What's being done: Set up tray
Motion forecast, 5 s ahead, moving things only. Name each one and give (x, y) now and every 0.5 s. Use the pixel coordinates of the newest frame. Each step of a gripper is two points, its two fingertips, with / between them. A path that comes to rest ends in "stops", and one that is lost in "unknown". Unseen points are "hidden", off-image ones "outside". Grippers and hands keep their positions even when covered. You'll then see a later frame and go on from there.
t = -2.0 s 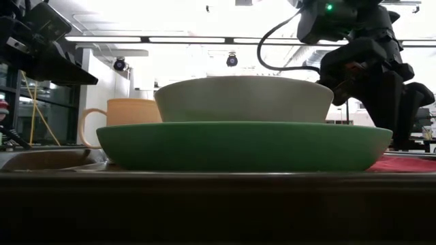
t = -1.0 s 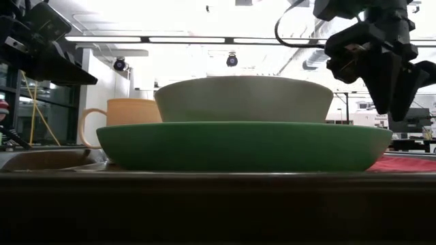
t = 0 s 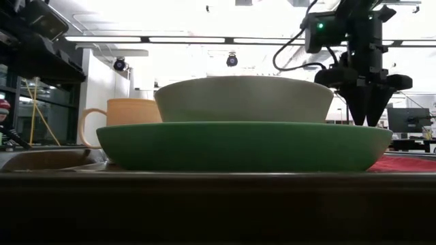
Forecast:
robot's left gripper: (86, 80)/(81, 78) (77, 59)/(70, 57) (72, 58)/(65, 57) (68, 55)/(60, 54) (65, 61)/(58, 60) (65, 63)/(58, 62) (66, 59)/(59, 58) (66, 58)/(59, 56) (66, 58)/(59, 57) (66, 59)/(58, 58) (64, 64)/(57, 63)
robot's right gripper: (358, 127)/(368, 128) (348, 130)/(357, 130) (344, 131)/(353, 131) (347, 141)/(355, 140) (347, 140)/(356, 139) (364, 162)/(374, 160) (354, 161)/(364, 160) (356, 164)/(361, 164) (361, 166)/(361, 166) (354, 157)/(354, 157) (345, 138)/(345, 138)

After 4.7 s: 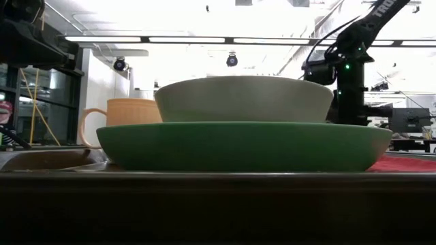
metal fork: hidden hidden (358, 114) (362, 108) (367, 100) (376, 91) (384, 81) (388, 102) (393, 130) (395, 157) (395, 167)
robot's left gripper: (65, 61)/(58, 60) (64, 64)/(57, 63) (64, 64)/(57, 63) (64, 64)/(57, 63) (64, 63)/(57, 63) (64, 63)/(57, 63) (64, 64)/(56, 64) (52, 61)/(44, 60) stops
robot's right gripper: (347, 149)/(347, 149) (341, 131)/(341, 131) (340, 122)/(340, 122) (348, 119)/(348, 119) (345, 113)/(345, 113) (349, 107)/(350, 107) (356, 95)/(356, 95) (363, 119)/(363, 119) (370, 146)/(370, 146) (366, 154)/(366, 154) (366, 169)/(366, 169)

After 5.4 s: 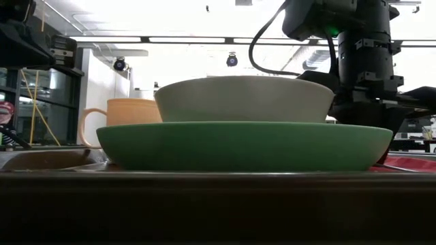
metal fork: (395, 168) (395, 168) (399, 159) (399, 160) (399, 162) (397, 164) (396, 165) stops
robot's right gripper: (372, 169)/(372, 169) (375, 169)/(375, 169) (379, 159)/(379, 159) (375, 159)/(375, 159) (375, 164)/(375, 164) (374, 164)/(374, 164) (376, 164)/(379, 164) (390, 162)/(404, 163) (380, 126)/(392, 128) (335, 79)/(344, 82) (322, 90)/(329, 92)

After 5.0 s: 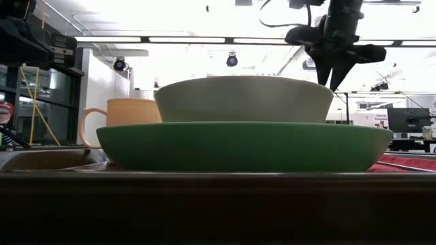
robot's right gripper: (322, 90)/(329, 92) (381, 82)/(389, 82) (433, 67)/outside outside outside outside outside outside outside outside outside

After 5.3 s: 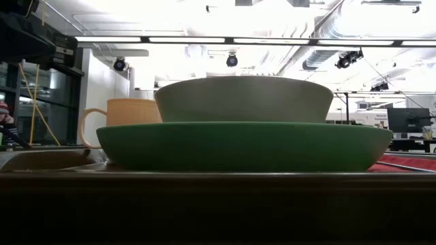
metal spoon: hidden hidden hidden hidden hidden (405, 76) (390, 91) (382, 115) (382, 142) (379, 153) (378, 155)
robot's right gripper: outside outside outside outside outside (412, 75)/(412, 75) (372, 88)/(372, 89) (371, 121)/(372, 121) (355, 136)/(356, 136) (356, 146)/(356, 146) (359, 151)/(359, 151)

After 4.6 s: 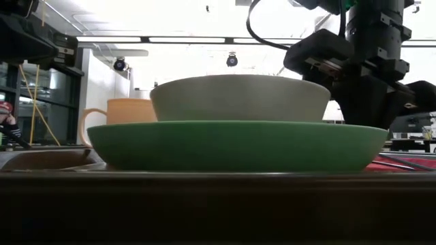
metal spoon: (378, 154) (378, 155) (378, 163) (377, 164) (377, 165) stops
robot's right gripper: (357, 150)/(357, 150) (360, 152)/(360, 152) (362, 160)/(362, 160) (362, 160)/(362, 160) (359, 160)/(361, 161) (365, 159)/(373, 161) (361, 126)/(369, 129) (338, 99)/(342, 100) (325, 100)/(328, 102) (336, 103)/(339, 105) (345, 124)/(350, 126)

